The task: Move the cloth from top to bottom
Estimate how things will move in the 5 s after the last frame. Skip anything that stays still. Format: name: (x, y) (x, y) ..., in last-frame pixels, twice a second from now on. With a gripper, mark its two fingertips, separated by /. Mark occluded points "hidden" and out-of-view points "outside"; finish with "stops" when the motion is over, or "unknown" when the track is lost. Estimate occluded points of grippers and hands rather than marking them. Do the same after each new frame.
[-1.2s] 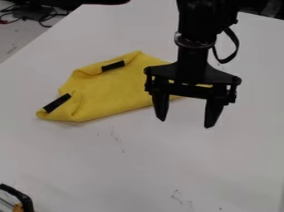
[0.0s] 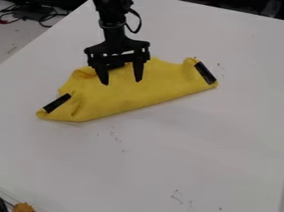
yellow cloth with black tape: (124, 87) (124, 87) (124, 87) (124, 92) (119, 109) (115, 124) (106, 142) (99, 159) stops
black robot gripper: (106, 85)/(138, 81) (104, 88)/(133, 84) (105, 93)/(133, 90) (103, 99)/(130, 99) (93, 115)/(120, 119) (85, 128)/(110, 137) (71, 145)/(97, 158) (62, 156)/(89, 172) (80, 131)/(110, 143) (98, 106)/(131, 114) (117, 85)/(152, 91)

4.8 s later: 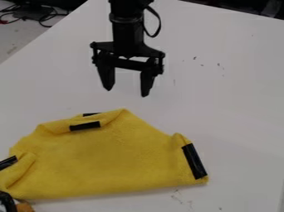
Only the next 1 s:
black robot gripper: (109, 90)/(144, 96) (129, 78)/(165, 84) (149, 66)/(186, 71)

